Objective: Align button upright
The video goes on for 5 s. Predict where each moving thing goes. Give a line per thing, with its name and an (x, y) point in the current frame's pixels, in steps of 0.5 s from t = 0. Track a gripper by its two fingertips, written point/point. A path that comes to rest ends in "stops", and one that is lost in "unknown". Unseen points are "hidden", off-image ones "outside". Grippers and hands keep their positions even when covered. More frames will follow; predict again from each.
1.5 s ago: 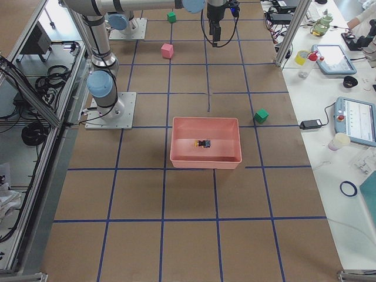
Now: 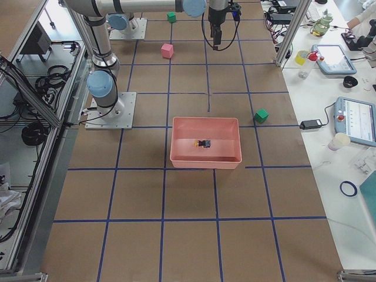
robot's right gripper: (213, 39)/(215, 50) (217, 51)/(219, 63) (222, 78)/(223, 90) (220, 103)/(218, 118) (215, 120)/(213, 135) (213, 126)/(213, 141) (212, 128)/(211, 144) (210, 130)/(210, 146) (209, 134)/(209, 149) (206, 135)/(206, 150) (205, 135)/(205, 150)

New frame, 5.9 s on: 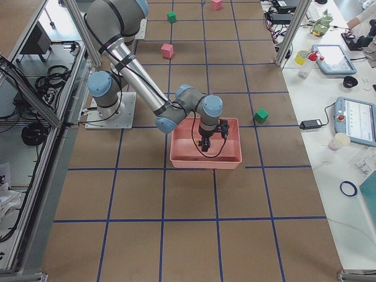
yellow-capped black push button: (203, 143) (203, 143) (203, 143) (203, 143) (204, 143) (207, 131) (213, 109) (218, 89) (215, 77) (212, 64) (210, 56)
robot's right gripper: (204, 135)/(203, 150) (206, 136)/(206, 150) (208, 137)/(208, 152) (209, 140)/(209, 149) (209, 141)/(209, 147) (213, 136)/(213, 143) (218, 116)/(219, 123) (224, 82)/(226, 88) (221, 59)/(222, 64) (219, 54)/(220, 59) (215, 53)/(215, 58)

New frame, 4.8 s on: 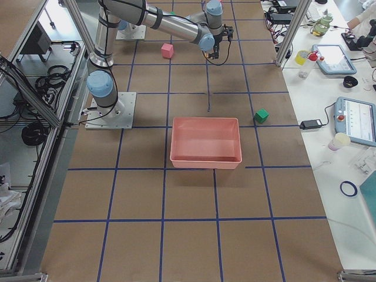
yellow-capped black push button: (210, 56) (208, 57) (206, 58) (204, 59) stops
robot's left gripper: outside outside outside outside outside outside outside outside outside/(201, 6) (200, 17)/(201, 24) (200, 35)/(200, 42)
robot's right gripper: (217, 53)/(217, 58) (213, 53)/(213, 58) (210, 55)/(210, 60) (209, 57)/(209, 61) (208, 57)/(208, 62) (207, 56)/(206, 63) (208, 47)/(209, 57) (210, 46)/(212, 57) (207, 40)/(208, 51) (208, 36)/(209, 47) (208, 36)/(209, 47)

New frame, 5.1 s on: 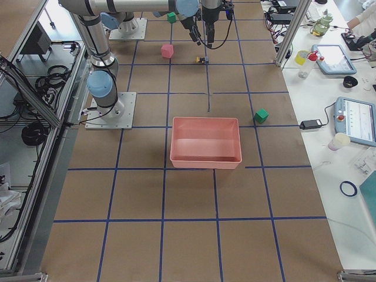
yellow-capped black push button: (202, 60) (202, 60) (202, 60) (202, 60) (203, 59) (207, 53) (212, 43) (208, 48) (204, 54) (206, 56) (209, 59)
robot's left gripper: (200, 37)/(201, 44) (201, 47)/(201, 55) (199, 53)/(199, 61) (200, 56)/(200, 63) (201, 59)/(201, 63) (206, 52)/(206, 55) (210, 42)/(211, 46) (201, 44)/(204, 47) (202, 53)/(206, 55) (206, 55)/(211, 57) (205, 56)/(211, 58)

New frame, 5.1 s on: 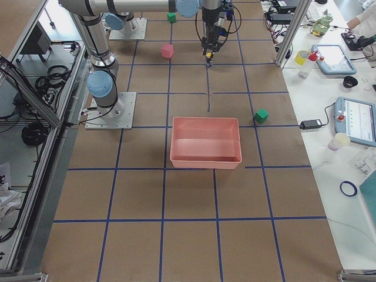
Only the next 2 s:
robot's left gripper: (205, 55)/(211, 58) (205, 46)/(215, 50) (202, 24)/(210, 29) outside/(197, 4) outside

